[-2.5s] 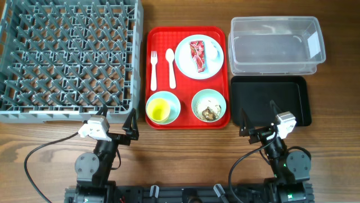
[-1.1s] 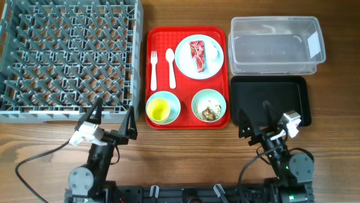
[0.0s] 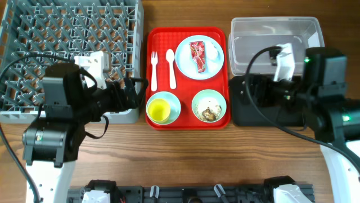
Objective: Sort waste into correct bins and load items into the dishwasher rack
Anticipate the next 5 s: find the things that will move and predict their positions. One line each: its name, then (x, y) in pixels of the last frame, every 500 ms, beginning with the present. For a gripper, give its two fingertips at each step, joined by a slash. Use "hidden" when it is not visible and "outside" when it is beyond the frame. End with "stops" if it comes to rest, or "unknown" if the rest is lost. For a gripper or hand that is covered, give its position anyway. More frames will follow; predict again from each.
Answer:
light green bowl: (209, 105) (209, 105) (210, 106) (215, 109) (217, 107) (231, 92) (245, 95) (254, 90) (259, 88) (258, 90) (255, 92)
rice and food scraps: (209, 109) hidden hidden (215, 113) (217, 111) (232, 95) (253, 103) (264, 106) (269, 110) stops
robot's left gripper: (120, 84)/(146, 82) (107, 85)/(135, 77) (103, 80)/(131, 72) stops
robot's right gripper: (229, 84)/(254, 83) (193, 110)/(217, 107) (191, 116)/(202, 115) (199, 110)/(199, 110) (198, 107)/(198, 107) (218, 86)/(218, 86) (245, 90)/(245, 90) (258, 86)/(258, 86) (263, 86)/(263, 86) (262, 86)/(262, 86) (260, 91)/(260, 91)

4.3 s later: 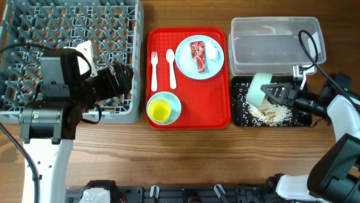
light green bowl: (259, 90) (258, 91) (247, 95) (230, 100) (214, 102) (207, 100) stops
rice and food scraps: (269, 112) (270, 111) (270, 108) (270, 106) stops
red wrapper: (197, 55) (197, 55) (197, 55) (197, 55) (197, 55) (197, 55) (197, 55) (197, 53) (199, 63) (203, 109) (202, 105)
robot's left gripper: (102, 80)/(131, 72) (102, 80)/(131, 72) (102, 80)/(131, 72) (103, 90)/(132, 82) (109, 92)/(136, 84) (114, 93)/(140, 85) stops
robot's right gripper: (262, 87)/(262, 87) (261, 89)/(261, 89) (261, 90)/(261, 90) (239, 93)/(239, 93) (203, 107)/(203, 107) (190, 108)/(209, 103) (188, 51)/(209, 47) (200, 69)/(206, 68) (204, 50)/(205, 50) (265, 29)/(265, 29) (202, 75)/(219, 74)

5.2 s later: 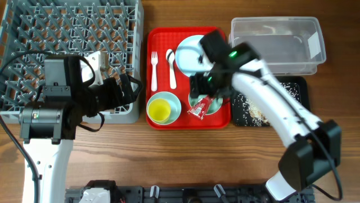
red wrapper: (202, 105) (202, 105) (202, 104) (208, 93) (254, 28) hidden (248, 49) (248, 49) hidden (245, 49) (245, 49)
robot's right gripper: (192, 96)/(213, 96) (201, 96)/(214, 98) (202, 105)/(208, 106) (208, 81)/(209, 81) (250, 21)/(267, 25) (209, 35)/(237, 33) (193, 51)/(209, 48) (208, 56)/(211, 56) (230, 20)/(230, 20) (238, 39)/(265, 42) (192, 96)/(209, 95)

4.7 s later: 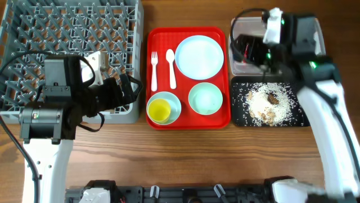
yellow cup: (159, 110) (161, 110) (164, 109) (186, 84) (189, 76) (182, 77) (178, 76) (161, 81) (159, 80) (159, 79) (154, 74)
robot's left gripper: (114, 93)/(141, 85) (114, 91)/(141, 84) (113, 107)/(140, 98) (114, 103)/(140, 93) (159, 79)/(161, 78) (160, 82)/(156, 78) (161, 82)/(157, 79) (161, 80)/(159, 78) (163, 82)/(160, 79) (163, 82)/(161, 80) (161, 73)/(163, 72)
robot's right gripper: (230, 50)/(257, 53) (173, 105)/(184, 103) (171, 112)/(171, 112) (194, 78)/(195, 78) (191, 74)/(191, 74) (183, 74)/(183, 74) (175, 76)/(175, 76) (163, 78)/(163, 78) (162, 76)/(162, 76) (161, 79)/(163, 71) (189, 62)/(200, 62)

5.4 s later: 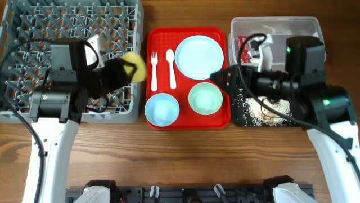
yellow cup: (131, 68) (115, 86) (117, 101) stops
robot's left gripper: (119, 75)/(133, 69) (106, 94)/(120, 88) (100, 103)/(127, 92) (100, 88)/(128, 76) (71, 92)/(108, 80) (71, 93)/(107, 81) (71, 93)/(107, 81) (71, 93)/(107, 81) (71, 93)/(107, 81) (71, 93)/(107, 81) (117, 90)/(149, 83)
robot's right gripper: (212, 77)/(232, 77) (214, 89)/(236, 89) (214, 90)/(236, 88) (215, 89)/(237, 87) (248, 94)/(279, 82) (249, 92)/(278, 89) (259, 91)/(291, 91) (262, 103)/(291, 105) (255, 102)/(280, 103) stops

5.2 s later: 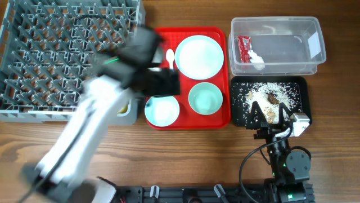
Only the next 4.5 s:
light green bowl: (205, 99) (205, 99) (205, 99) (205, 99) (181, 73) (100, 30) (97, 25) (98, 25) (106, 28) (113, 32)
robot's left gripper: (151, 92)/(179, 89) (175, 85)/(191, 83) (184, 94)/(196, 95) (188, 97)/(191, 98) (161, 70)/(161, 70) (90, 35)/(90, 35) (86, 33)/(86, 33) (90, 22)/(90, 22) (98, 28)/(99, 28) (101, 26)/(118, 32)

